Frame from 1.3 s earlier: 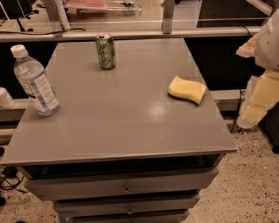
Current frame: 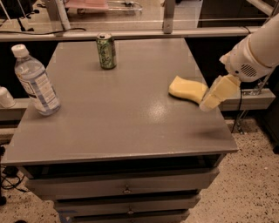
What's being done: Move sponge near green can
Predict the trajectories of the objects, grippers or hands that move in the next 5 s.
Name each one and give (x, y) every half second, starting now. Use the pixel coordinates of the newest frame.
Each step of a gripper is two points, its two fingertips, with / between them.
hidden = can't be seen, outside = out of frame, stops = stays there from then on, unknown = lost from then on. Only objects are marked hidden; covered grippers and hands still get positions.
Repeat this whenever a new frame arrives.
yellow sponge: (187, 90) (187, 90) (185, 89) (182, 87) (181, 83) (179, 79) (175, 74) (169, 67) (159, 62) (148, 59) (141, 57)
robot gripper with yellow fingers: (203, 108)/(221, 60) (198, 105)/(216, 66) (193, 101)/(208, 74) (191, 97)/(200, 80) (191, 93)/(197, 79) (190, 88)/(194, 78) (186, 82)/(189, 73) (180, 75)/(183, 67) (169, 70)/(172, 62) (158, 67)/(161, 59) (150, 65)/(153, 57)

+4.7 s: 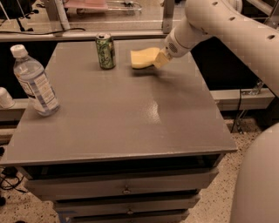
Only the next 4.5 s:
yellow sponge: (146, 58) (139, 57) (133, 56) (131, 57) (129, 57) (129, 62) stops
robot gripper with yellow fingers: (155, 66)/(158, 58) (148, 65)/(151, 56) (142, 64)/(145, 56) (140, 64)/(143, 56) (139, 65)/(142, 57) (134, 69)/(144, 52) (130, 74)/(148, 45) (144, 70)/(163, 41) (162, 63)/(185, 36) (170, 59)/(193, 31)

